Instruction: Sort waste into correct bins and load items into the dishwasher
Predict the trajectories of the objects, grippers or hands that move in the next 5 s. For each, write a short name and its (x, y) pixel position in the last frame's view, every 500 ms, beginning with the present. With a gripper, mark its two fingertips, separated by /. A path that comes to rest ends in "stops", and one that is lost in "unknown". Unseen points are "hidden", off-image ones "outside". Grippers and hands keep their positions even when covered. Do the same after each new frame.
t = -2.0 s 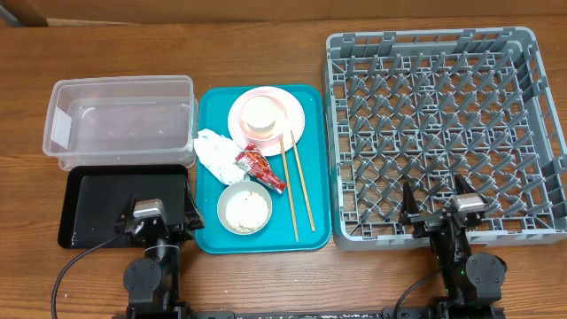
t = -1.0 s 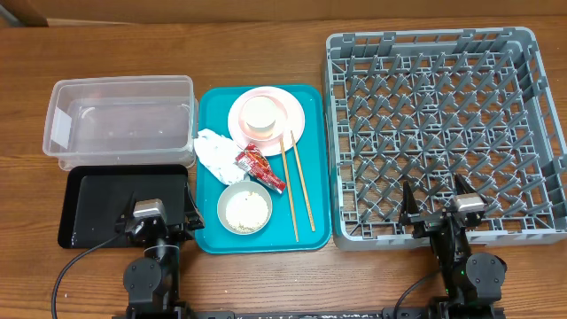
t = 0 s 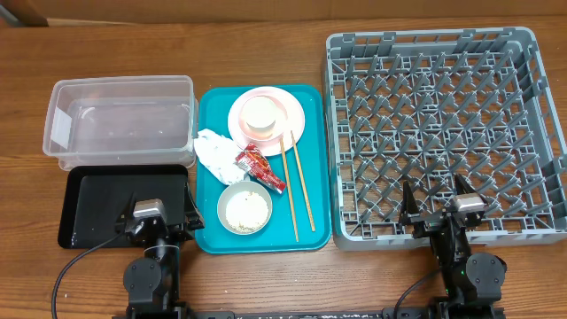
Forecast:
robot's left gripper: (138, 192)/(186, 184) (152, 190)/(196, 185) (151, 186)/(195, 181) (152, 196)/(199, 190) (193, 185)/(216, 173) (223, 198)/(224, 197) (252, 205)/(266, 205) (265, 205)/(279, 205) (265, 209)/(277, 209) (267, 211)/(277, 211) (273, 214)/(281, 215)

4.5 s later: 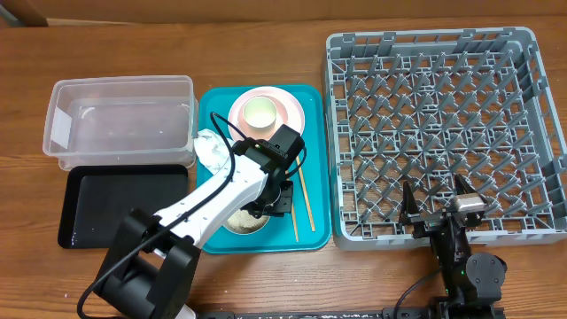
robot's left gripper: (267, 211)/(277, 211) (273, 214)/(281, 215) (270, 212)/(277, 213) (269, 212)/(276, 213) (270, 213)/(275, 213) (270, 216)/(270, 216) (267, 218)/(270, 219) (262, 221)/(269, 221) (262, 220)/(269, 221) (261, 218)/(269, 219) (259, 224)/(266, 224)

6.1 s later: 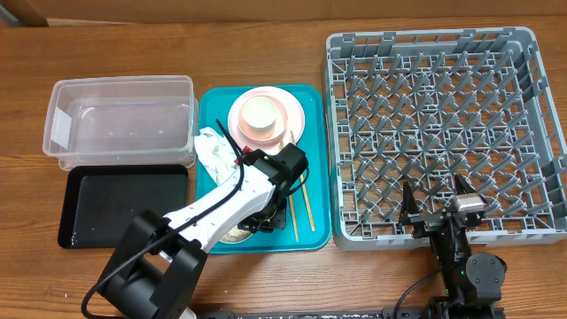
robot's left gripper: (255, 227)/(259, 228) (252, 226)/(262, 227) (250, 226)/(262, 227) (251, 225)/(261, 226) (251, 225)/(261, 226) (249, 227)/(259, 228) (249, 227)/(259, 228) (253, 221)/(257, 221) (255, 219)/(255, 219) (256, 216)/(261, 216) (256, 217)/(260, 217)

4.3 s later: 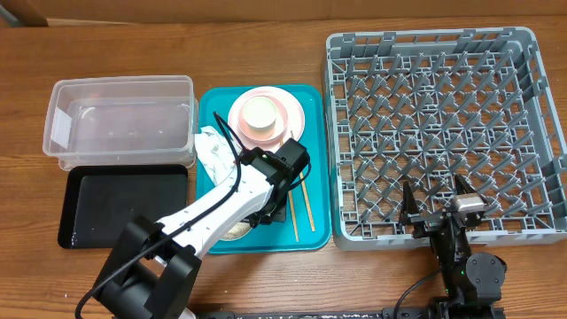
grey bowl: (230, 214) (231, 214) (227, 212) (217, 209) (198, 204) (165, 199) (141, 193) (131, 185) (121, 177) stops
white rice: (232, 219) (233, 218) (229, 217) (219, 213) (199, 209) (164, 204) (142, 204) (138, 209) (134, 215) stops
robot's left gripper: (256, 217)/(258, 217) (255, 218)/(260, 218) (257, 218)/(257, 218) (255, 214)/(256, 214) (216, 194)/(217, 194) (167, 179)/(168, 179) (144, 180)/(144, 180) (130, 178)/(130, 178) (118, 176)/(118, 176) stops

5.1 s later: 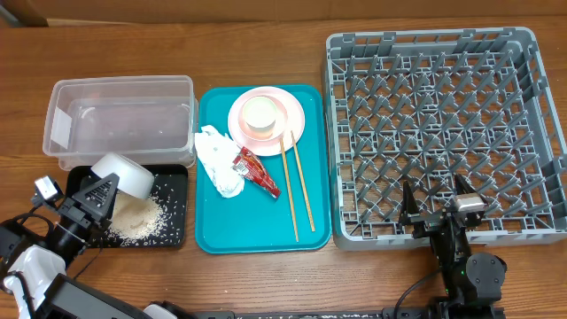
grey bowl: (123, 176) (122, 175) (125, 178) (127, 179) (156, 193) (191, 210) (219, 222) (238, 224) (243, 222) stops
robot's left gripper: (116, 176)/(116, 176) (114, 175)/(114, 175) (117, 176)/(117, 176) (119, 178)/(119, 178) (118, 175)/(118, 175) (188, 163)/(188, 163) (245, 220)/(245, 220) (267, 221)/(267, 221) (261, 218)/(279, 217) (260, 173)/(276, 171) (260, 179)/(278, 176)

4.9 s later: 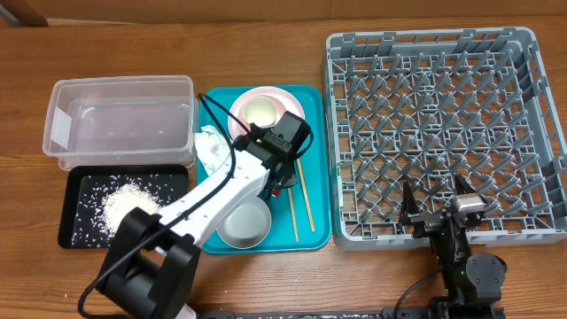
red wrapper: (256, 172) (257, 172) (217, 151) (177, 130) (144, 115) (137, 135) hidden (137, 135) stops
robot's left gripper: (262, 179)/(279, 176) (263, 181)/(274, 178) (267, 175)/(267, 175) (195, 108)/(195, 108) (151, 116)/(151, 116) (136, 131)/(155, 112) (165, 144)/(191, 131) (212, 182)/(239, 178) (217, 179)/(244, 174) (215, 179)/(240, 174) (224, 184)/(225, 183)

